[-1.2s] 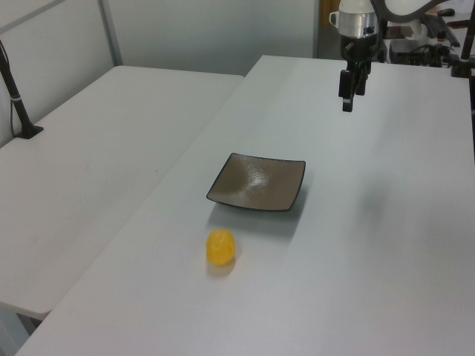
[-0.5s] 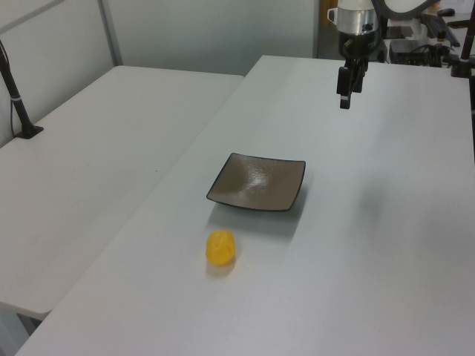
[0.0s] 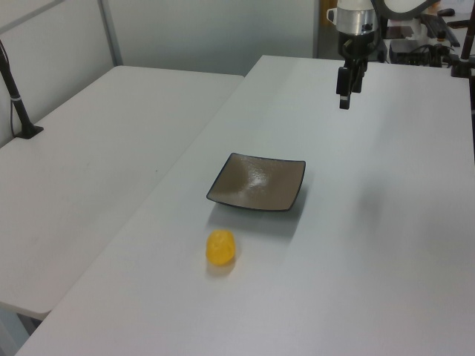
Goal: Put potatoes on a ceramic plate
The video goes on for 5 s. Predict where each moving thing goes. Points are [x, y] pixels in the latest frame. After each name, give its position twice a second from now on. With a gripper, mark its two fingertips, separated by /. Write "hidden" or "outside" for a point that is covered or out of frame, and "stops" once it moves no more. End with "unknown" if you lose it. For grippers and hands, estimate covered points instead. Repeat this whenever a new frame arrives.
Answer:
yellow potato: [220, 248] [220, 248] [220, 248] [220, 248] [220, 248] [220, 248] [220, 248] [222, 247] [223, 244] [220, 219] [228, 181]
gripper: [357, 94]/[345, 109] [349, 94]/[336, 108] [330, 115]/[310, 125] [298, 137]/[270, 141] [256, 167]/[222, 158] [245, 205]/[209, 199] [241, 236]/[205, 234] [241, 244]/[205, 241] [234, 250]/[209, 249] [225, 227]/[201, 224] [236, 181]/[213, 177]

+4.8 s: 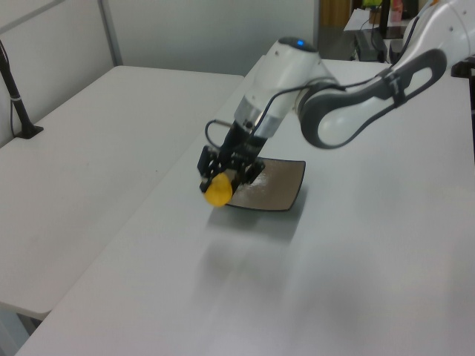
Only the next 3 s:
yellow potato: [218, 190] [242, 170] [248, 176] [255, 180] stops
gripper: [228, 194]/[204, 190] [252, 173]/[229, 171] [266, 165]/[234, 164] [301, 142]/[281, 156] [345, 114]/[334, 132] [360, 94]/[349, 110] [358, 88]/[348, 103]

